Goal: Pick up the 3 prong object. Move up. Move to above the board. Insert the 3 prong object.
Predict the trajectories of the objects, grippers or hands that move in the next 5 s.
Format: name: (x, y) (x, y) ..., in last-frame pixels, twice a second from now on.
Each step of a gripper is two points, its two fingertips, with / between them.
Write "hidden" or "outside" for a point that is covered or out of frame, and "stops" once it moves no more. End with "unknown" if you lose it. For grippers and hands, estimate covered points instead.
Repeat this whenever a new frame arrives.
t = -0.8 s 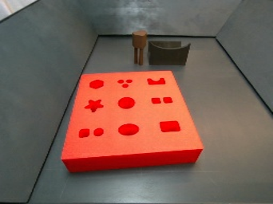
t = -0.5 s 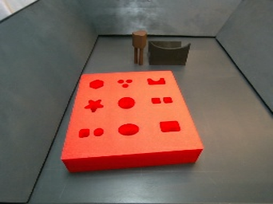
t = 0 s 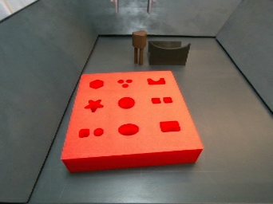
brown three-prong peg: (139, 46) (139, 46) (139, 46) (143, 47) (144, 46) (145, 35) (146, 25) (146, 15) (146, 6) (143, 0) (136, 1)
gripper: (149, 14)/(121, 15) (157, 34)/(132, 37) (156, 40)/(132, 43) (150, 44)/(139, 45) (150, 42)/(140, 44) (152, 38)/(141, 39) (152, 23)/(141, 24) outside/(142, 0) outside outside outside

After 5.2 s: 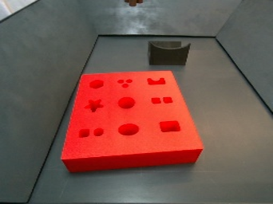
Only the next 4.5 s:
brown three-prong peg: (134, 1) (131, 1) (127, 3) (125, 15) (123, 27) (122, 42) (121, 54) (125, 62) (124, 66) (124, 77)
gripper: outside outside outside outside (135, 25)/(115, 25) (134, 40)/(115, 40) (132, 51)/(114, 50) (135, 59)/(118, 59) (133, 61)/(117, 61) (133, 77)/(117, 77)

